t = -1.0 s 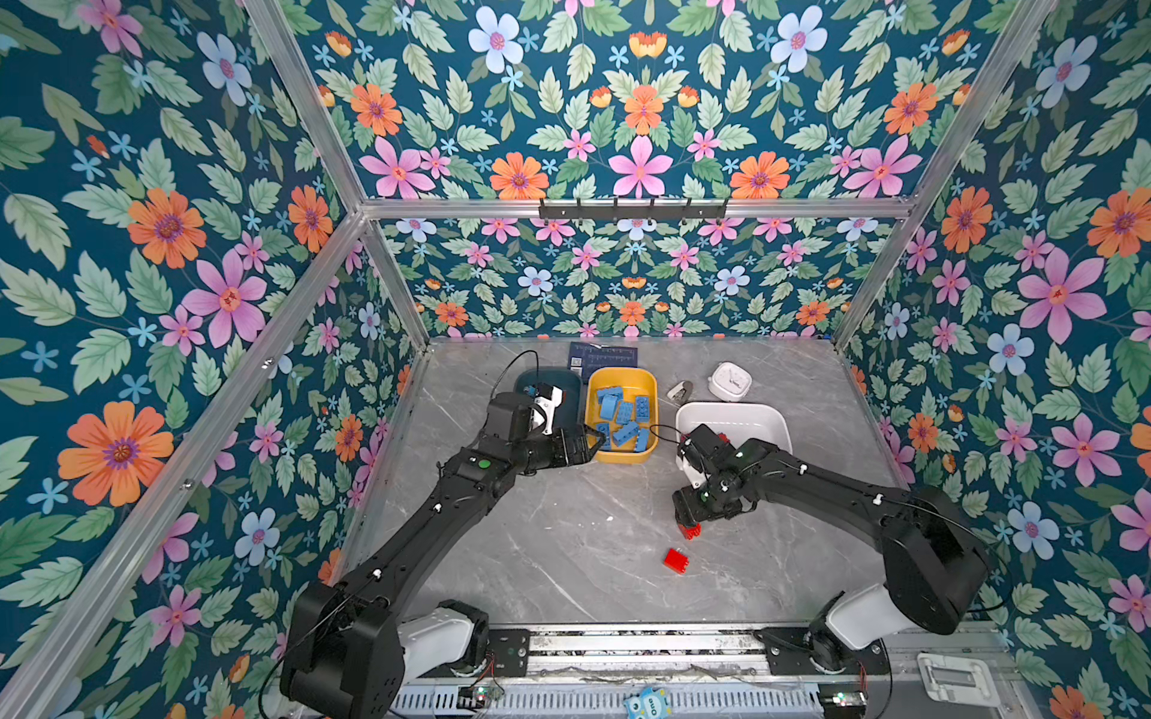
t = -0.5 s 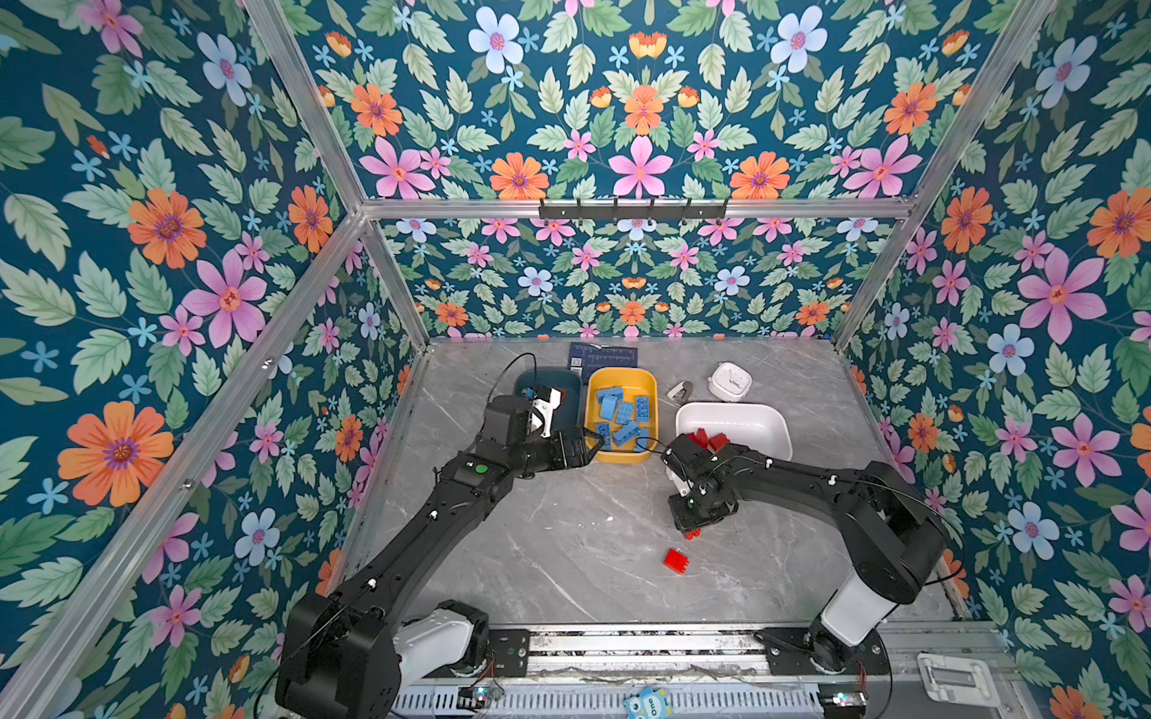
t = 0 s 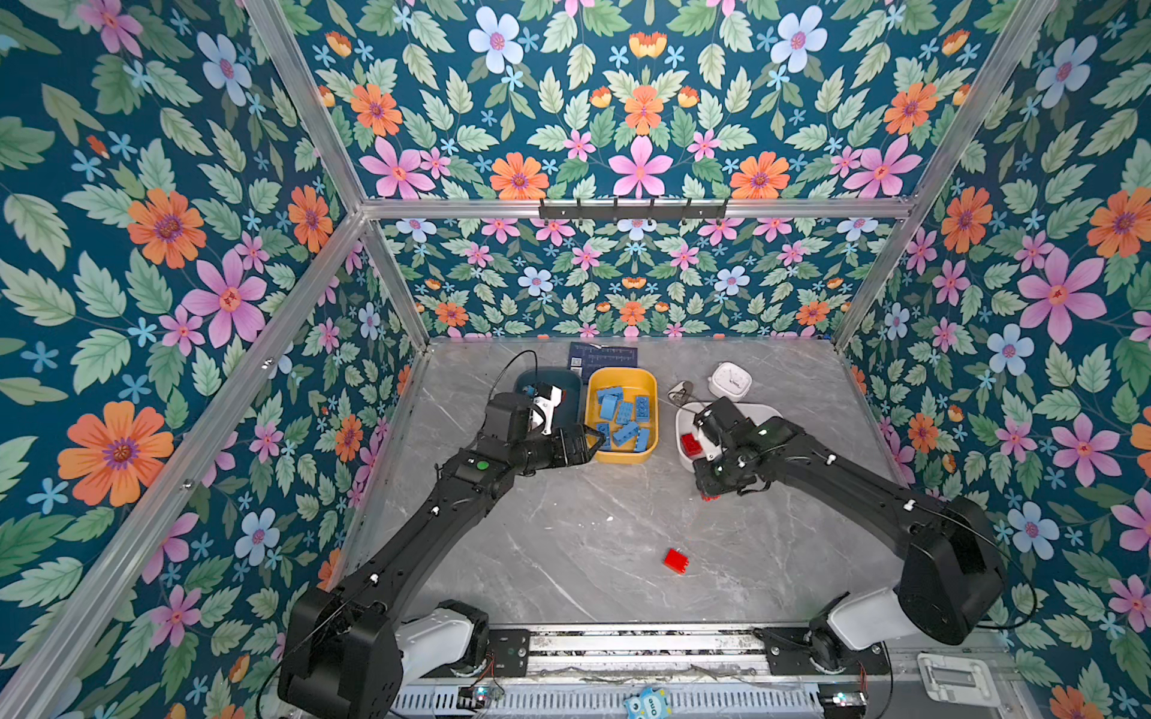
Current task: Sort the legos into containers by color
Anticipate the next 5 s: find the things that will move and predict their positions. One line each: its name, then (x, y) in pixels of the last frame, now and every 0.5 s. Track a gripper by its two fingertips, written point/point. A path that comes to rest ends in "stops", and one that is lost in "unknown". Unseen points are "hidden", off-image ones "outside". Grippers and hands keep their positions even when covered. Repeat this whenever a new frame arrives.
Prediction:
red lego brick: (709, 491) (741, 441) (736, 453) (736, 453) (736, 453) (736, 453) hidden (736, 453) stops
red lego brick: (676, 561) (676, 561) (676, 561) (676, 561) (676, 561) hidden hidden hidden (736, 433) stops
robot's left gripper: (571, 443)/(604, 438) (574, 436)/(606, 430) (572, 430)/(605, 425) (569, 436)/(602, 431) (564, 442)/(598, 437) (564, 442)/(598, 437) (571, 437)/(603, 430) (578, 423)/(609, 416) (509, 405)/(553, 400) (437, 453)/(481, 440) (443, 446)/(486, 434)
robot's right gripper: (699, 486)/(712, 483) (733, 435)/(745, 434) (709, 442)/(736, 438) (667, 545)/(693, 524) (663, 571)/(682, 548) (676, 559)/(685, 548) (724, 455)/(736, 451) (726, 431)/(743, 427) (743, 426)/(785, 423) (768, 448)/(812, 452) (759, 440)/(801, 441)

